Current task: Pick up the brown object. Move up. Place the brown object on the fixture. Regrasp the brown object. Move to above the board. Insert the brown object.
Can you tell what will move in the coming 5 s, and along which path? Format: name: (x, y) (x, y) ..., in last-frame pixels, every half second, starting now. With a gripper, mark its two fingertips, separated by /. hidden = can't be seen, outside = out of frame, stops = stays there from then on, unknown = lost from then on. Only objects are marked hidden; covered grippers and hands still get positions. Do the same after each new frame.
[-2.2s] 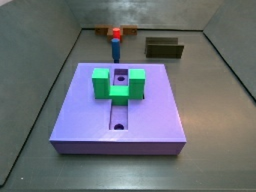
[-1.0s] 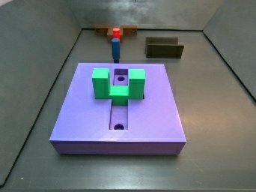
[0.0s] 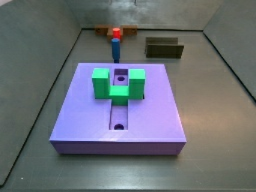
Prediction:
gripper: (135, 4)/(111, 3) (134, 4)/(110, 3) (132, 6)/(108, 5) (130, 7)/(107, 6) (130, 8)/(106, 7) (129, 11)/(105, 9) (128, 14)/(105, 12) (128, 20)/(106, 18) (128, 30)/(107, 29) (127, 31)/(106, 30) (126, 35)/(105, 33)

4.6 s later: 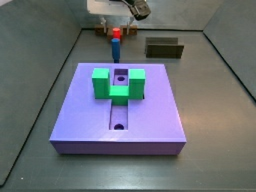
brown T-shaped block: (116, 32) (116, 32) (116, 32) (115, 32) (115, 31) (115, 30) (115, 30) (118, 23) (126, 15) (138, 6) (146, 7)
gripper: (127, 33)/(106, 31) (126, 36)/(105, 34) (125, 39)/(105, 37) (119, 39)/(110, 38) (119, 38)/(110, 37) (119, 38)/(110, 37) (118, 39)/(109, 38) (118, 27)/(109, 26) (129, 20)/(118, 19) (143, 9)/(132, 7) (152, 6)/(140, 6)

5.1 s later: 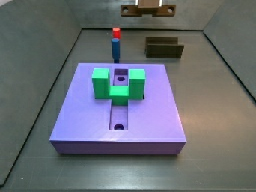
brown T-shaped block: (148, 8) (153, 14) (160, 22) (168, 30) (170, 37) (167, 39) (165, 41) stops
gripper: (154, 6)/(142, 5) (161, 11)/(148, 11) (167, 18)/(155, 19) (176, 28)/(164, 30) (179, 35)/(167, 36) (175, 37)/(163, 38) (183, 36)/(156, 38) (188, 23)/(160, 26) (188, 23)/(161, 24) (187, 25)/(160, 24) (186, 25)/(159, 24)

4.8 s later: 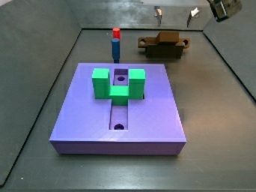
gripper: (187, 25)/(160, 24) (186, 23)/(159, 23) (187, 27)/(161, 28) (181, 32)/(156, 33) (179, 37)/(154, 38) (178, 39)/(153, 39) (171, 39)/(160, 39) (170, 39)/(159, 39) (172, 38)/(160, 38) (171, 38)/(160, 38) outside

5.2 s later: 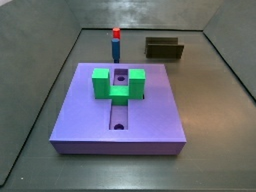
brown T-shaped block: hidden hidden hidden hidden hidden (127, 11) (126, 35) (126, 49) (125, 50) (119, 58) (116, 65)
gripper: outside outside outside outside outside outside (130, 11)/(114, 7) (126, 28)/(118, 21) (123, 26)/(121, 18) (118, 37)/(122, 28) (117, 46)/(118, 36)

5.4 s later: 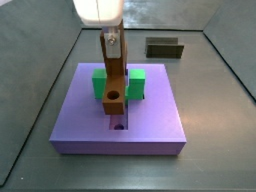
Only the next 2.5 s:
brown T-shaped block: (115, 71) (116, 82) (119, 85) (118, 88) (118, 92) (119, 96)
gripper: (114, 50)/(116, 39) (115, 62)/(117, 51) (120, 66)/(121, 55) (120, 72)/(122, 61) (117, 74)/(118, 63) (119, 80)/(120, 69)

